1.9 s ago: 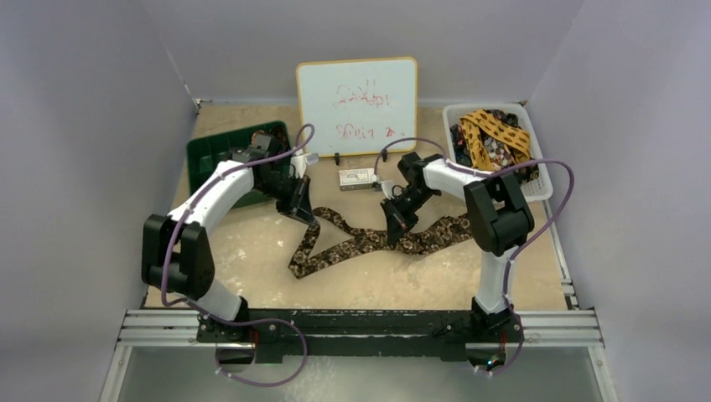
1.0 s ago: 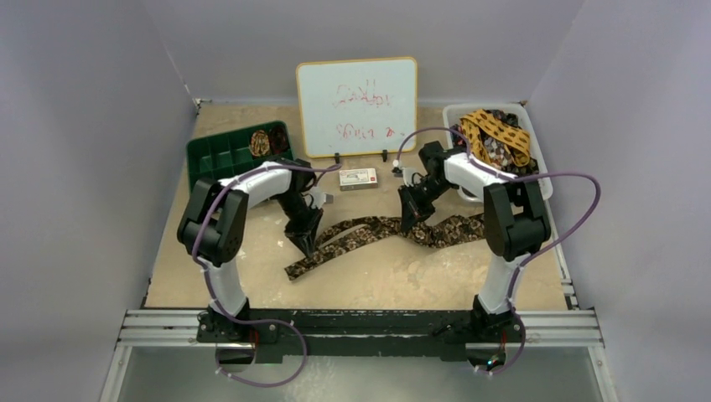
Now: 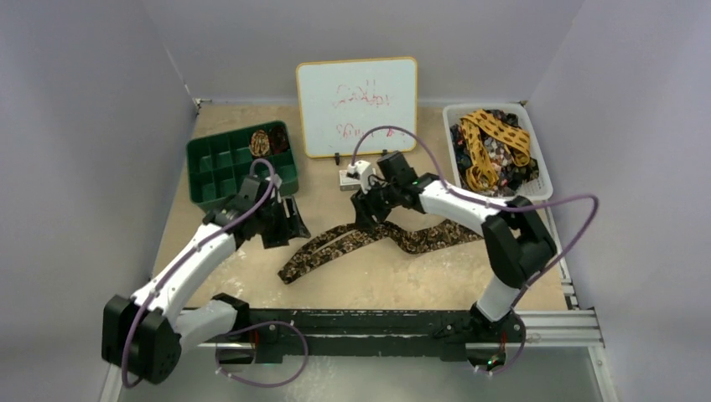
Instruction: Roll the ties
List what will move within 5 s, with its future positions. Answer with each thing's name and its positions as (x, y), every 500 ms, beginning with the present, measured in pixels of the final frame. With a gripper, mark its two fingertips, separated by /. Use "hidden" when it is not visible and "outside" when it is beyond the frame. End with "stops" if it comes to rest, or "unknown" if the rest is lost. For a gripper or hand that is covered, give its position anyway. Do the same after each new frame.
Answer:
brown floral tie: (394, 233) (393, 237) (392, 240) (392, 242) (392, 244) (389, 247) (363, 256) (353, 259) stops
robot's left gripper: (290, 241)/(309, 234) (288, 245)/(306, 234) (290, 246)/(308, 235) (297, 247)/(314, 238) (308, 246)/(323, 237) (312, 252)/(327, 243) (305, 247)/(322, 238) stops
robot's right gripper: (357, 225)/(365, 215) (348, 226)/(348, 226) (348, 242)/(348, 242) (357, 239)/(360, 234) (396, 228)/(408, 221) (386, 242)/(388, 241) (346, 249)/(351, 248) (404, 217)/(433, 219) (416, 235)/(428, 236) (416, 229)/(424, 229) (430, 221)/(430, 221)

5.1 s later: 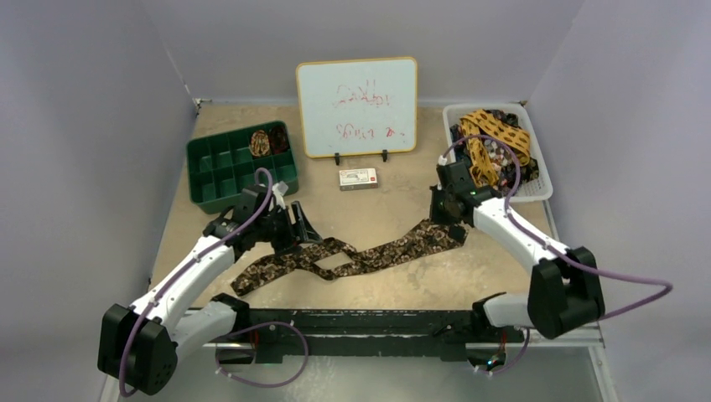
brown floral tie: (355, 258) (354, 259) (354, 259) (354, 259) (366, 249) (378, 238) (385, 241) stops
robot's left gripper: (305, 248)/(321, 239) (304, 248)/(321, 240) (292, 246)/(310, 238) (284, 248)/(303, 240) (282, 250)/(301, 242) (281, 249)/(301, 241) (283, 250)/(304, 240) (268, 262)/(289, 245) (269, 271)/(287, 253) (274, 265)/(283, 255) (274, 236)/(275, 235)
robot's right gripper: (432, 221)/(432, 221) (441, 238)/(449, 239) (378, 219)/(400, 208) (356, 266)/(358, 237) (355, 266)/(356, 254) (373, 238)/(373, 238) (391, 255)/(391, 255) (393, 246)/(393, 246) (396, 247)/(396, 247) stops

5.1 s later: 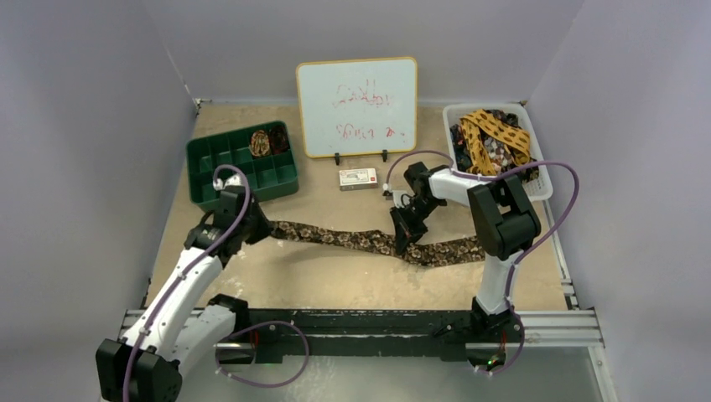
robot's left gripper: (272, 228)/(273, 227) (269, 238)/(270, 238) (255, 241)/(257, 240) (255, 240)/(257, 239) (256, 240)/(257, 239) (254, 241)/(256, 240) (252, 234)/(254, 233) stops
robot's right gripper: (398, 252)/(398, 252) (394, 252)/(397, 252) (394, 218)/(404, 212) (373, 249)/(379, 241) (375, 253)/(379, 249) (375, 247)/(380, 241) (368, 244)/(369, 244) (362, 253)/(364, 250) (360, 251)/(366, 241) (365, 257)/(369, 251) (369, 255)/(369, 255)

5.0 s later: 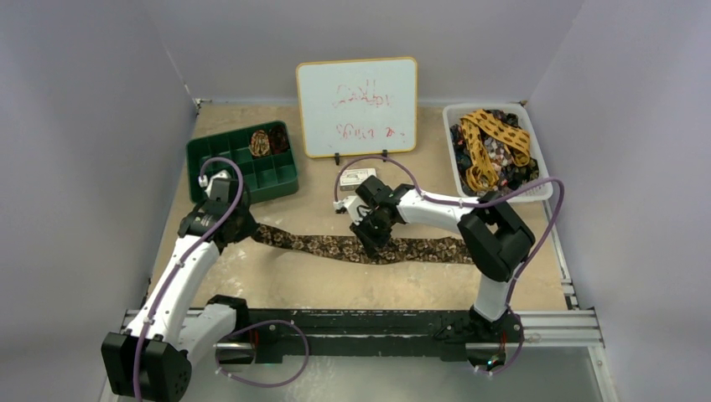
robot's left gripper: (251, 229)/(253, 228) (249, 230)/(251, 229) (249, 230)/(251, 229) (235, 240)/(255, 228) (238, 234)/(260, 222) (243, 234)/(265, 223) (243, 233)/(264, 223) (249, 231)/(270, 221) (251, 230)/(272, 220) (250, 230)/(271, 220) (256, 233)/(277, 223)
robot's right gripper: (368, 255)/(368, 255) (369, 244)/(369, 244) (371, 241)/(373, 239) (405, 212)/(435, 210) (444, 234)/(460, 241) (449, 239)/(454, 241) (455, 237)/(455, 237) (464, 246)/(464, 246) (461, 243)/(467, 246) (439, 220)/(452, 227) (438, 234)/(449, 242)

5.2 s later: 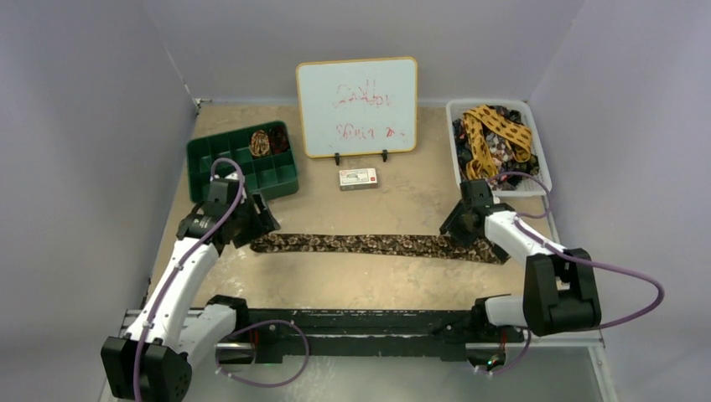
brown floral tie: (391, 244) (395, 245) (399, 246) (404, 248) (404, 247) (406, 246) (412, 246) (418, 247) stops
robot's left gripper: (258, 236)/(278, 226) (261, 237)/(281, 227) (255, 244)/(276, 232) (261, 245)/(280, 233) (255, 249)/(275, 236) (253, 247)/(274, 235) (259, 246)/(279, 234) (277, 244)/(294, 233) (288, 248)/(291, 246) (282, 252)/(285, 250) (266, 251)/(276, 244)
robot's right gripper: (443, 233)/(455, 241) (440, 230)/(452, 238) (453, 236)/(463, 248) (466, 234)/(476, 244) (398, 235)/(409, 237) (389, 244)/(399, 247) (416, 243)/(428, 247) (397, 230)/(411, 231) (368, 237)/(380, 237) (328, 240)/(338, 236) (307, 249)/(312, 247)

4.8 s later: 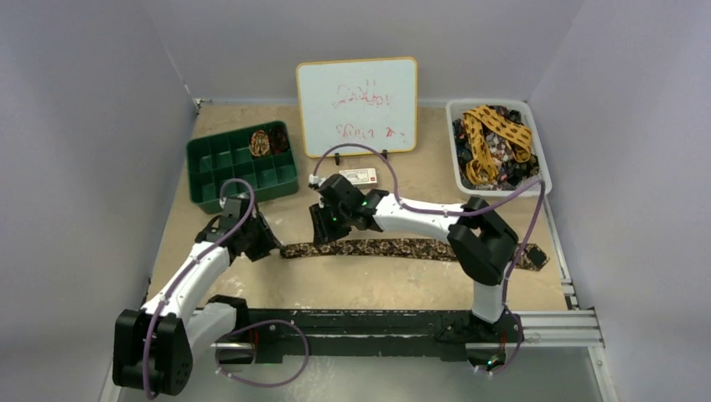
robot's left gripper: (271, 251)/(280, 245) (263, 255)/(274, 247) (264, 250)/(279, 240) (269, 251)/(283, 241) (273, 255)/(286, 246) (275, 256)/(287, 248) (278, 254)/(287, 248) (279, 252)/(286, 247) (282, 248)/(287, 245) (285, 242)/(286, 241) (290, 236)/(292, 236)
robot's right gripper: (315, 243)/(323, 240) (304, 252)/(309, 250) (311, 194)/(342, 187) (298, 242)/(318, 236) (305, 248)/(312, 247) (317, 251)/(319, 250) stops

